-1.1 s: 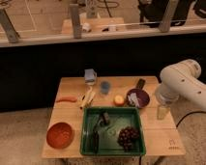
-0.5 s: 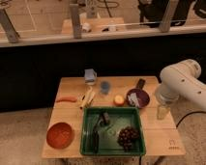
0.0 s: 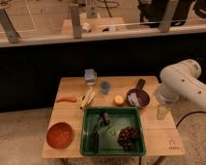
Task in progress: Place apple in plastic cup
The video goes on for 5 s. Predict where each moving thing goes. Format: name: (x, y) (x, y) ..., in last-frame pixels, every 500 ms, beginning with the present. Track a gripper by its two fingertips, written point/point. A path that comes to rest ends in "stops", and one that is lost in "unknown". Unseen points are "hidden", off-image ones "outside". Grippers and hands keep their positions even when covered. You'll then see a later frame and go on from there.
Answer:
robot's right gripper: (159, 120)/(153, 96) (159, 119)/(153, 96) (159, 120)/(153, 96) (159, 120)/(153, 96) (151, 109)/(143, 87) (143, 103)/(134, 83) (142, 102)/(134, 83) (137, 100)/(128, 80) (129, 100)/(120, 81) (123, 102)/(114, 84) (121, 103)/(112, 85)

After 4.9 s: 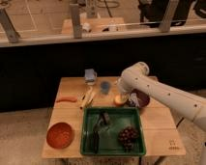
red-yellow apple: (119, 100) (119, 100) (119, 100) (119, 100) (119, 100) (118, 99) (118, 93) (116, 84) (109, 80) (104, 81) (103, 82)
robot's right gripper: (121, 103)/(112, 85) (121, 103)/(112, 86) (122, 104)/(112, 88) (122, 105)/(113, 89) (122, 106)/(114, 90) (120, 103)/(115, 94) (121, 100)/(116, 90) (120, 89)/(115, 78) (112, 86)/(107, 74) (107, 87)/(102, 76) (106, 88)/(102, 77)

